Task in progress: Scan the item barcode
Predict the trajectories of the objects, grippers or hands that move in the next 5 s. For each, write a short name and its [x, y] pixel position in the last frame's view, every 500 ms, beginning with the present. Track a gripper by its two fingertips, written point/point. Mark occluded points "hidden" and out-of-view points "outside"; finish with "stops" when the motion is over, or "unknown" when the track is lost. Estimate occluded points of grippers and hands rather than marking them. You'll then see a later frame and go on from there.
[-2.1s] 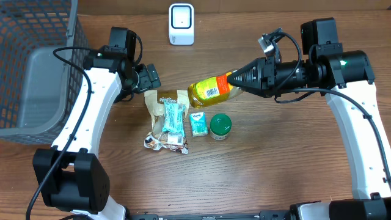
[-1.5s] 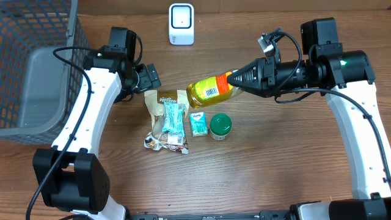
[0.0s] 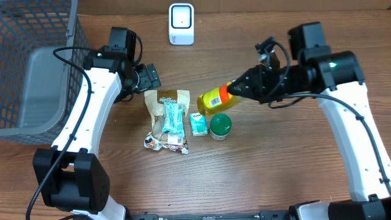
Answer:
yellow liquid bottle with silver cap: [219, 99] [211, 79] [205, 34] hidden hidden hidden [182, 4] hidden [272, 40] [293, 67] [305, 86]
robot's right gripper: [230, 90]/[235, 92] [218, 79]/[226, 81] [213, 24]/[222, 24] [197, 10]/[205, 7] [196, 11]/[203, 6] [184, 7]/[189, 0] [185, 13]/[188, 6] [183, 8]/[188, 2] [226, 16]/[235, 13] [306, 64]/[314, 67] [302, 74]/[316, 83]

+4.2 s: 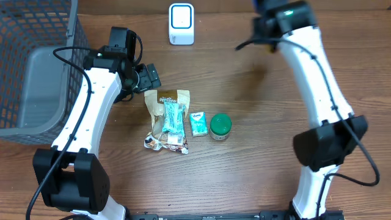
yellow liquid bottle with silver cap: [272, 40] [307, 85] [304, 86] stops
robot's right gripper: [270, 35]/[279, 35] [310, 73]/[317, 77] [297, 73]/[321, 88] [297, 43]/[325, 61] [234, 68]/[265, 79] [218, 79]/[250, 86] [221, 82]/[246, 87] [218, 100]/[248, 106] [216, 98]/[245, 104] [219, 100]/[244, 105] [214, 106]/[235, 109]

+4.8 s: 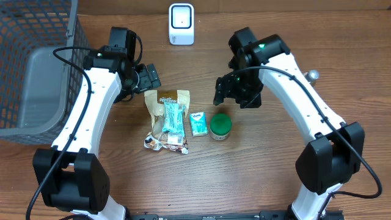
robot's right gripper: [216, 104]/[239, 107] [215, 106]/[235, 108] [215, 106]/[235, 108] [214, 109]/[235, 112] [213, 112]/[235, 114] [215, 109]/[236, 110] [202, 117]/[228, 110] [205, 119]/[235, 111] [207, 124]/[236, 116] [206, 122]/[234, 115] [212, 129]/[238, 123]

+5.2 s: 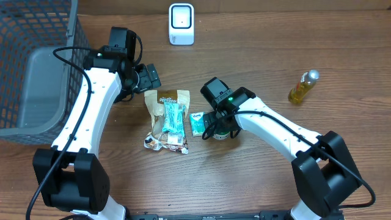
small jar with green lid: [221, 126] [224, 126] [239, 123] stops
robot's right gripper: [212, 128]/[240, 123] [217, 128]/[237, 124] [232, 124]/[250, 123] [227, 123]/[254, 123] [224, 123]/[252, 123] [226, 123]/[250, 123] [226, 123]/[250, 123] [225, 122]/[250, 122] [226, 122]/[249, 122] [228, 126]/[250, 126] [230, 126]/[248, 126]

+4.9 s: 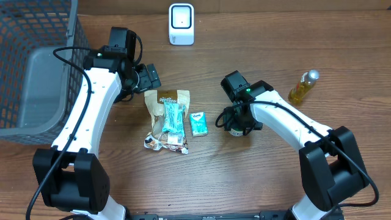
robot's right gripper: [229, 126]/[248, 126] [230, 129]/[248, 126] [225, 127]/[247, 128] [228, 128]/[246, 127] [223, 129]/[250, 126] [221, 120]/[250, 120] stops

